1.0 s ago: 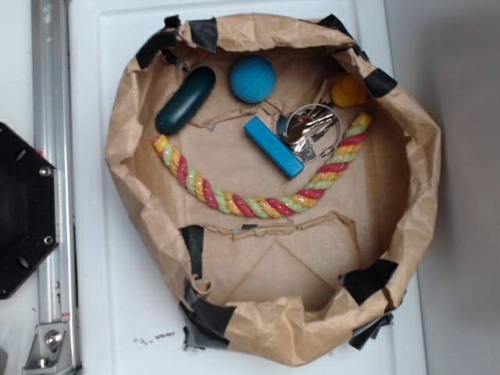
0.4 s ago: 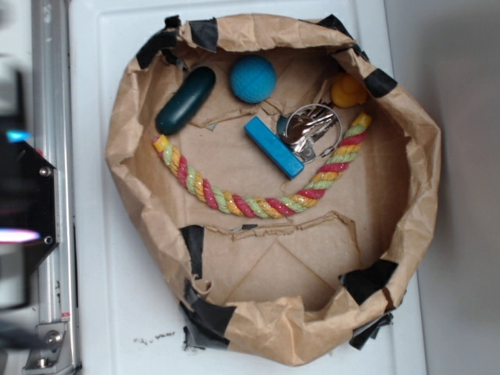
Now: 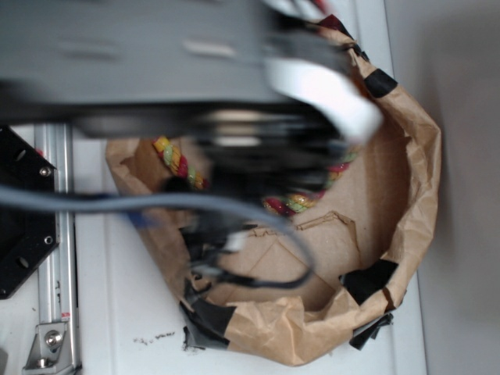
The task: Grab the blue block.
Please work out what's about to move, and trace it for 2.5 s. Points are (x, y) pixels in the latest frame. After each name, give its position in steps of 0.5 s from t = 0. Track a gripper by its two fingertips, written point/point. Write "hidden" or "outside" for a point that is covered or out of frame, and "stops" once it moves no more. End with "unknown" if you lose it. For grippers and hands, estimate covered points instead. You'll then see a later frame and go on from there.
blue block: hidden hidden hidden hidden (328, 178) (332, 202)
black robot gripper: (195, 133)/(285, 168) (251, 122)/(325, 160) (249, 127)/(315, 157) (256, 144)/(319, 165) (281, 162)/(373, 195) (270, 184)/(395, 219)

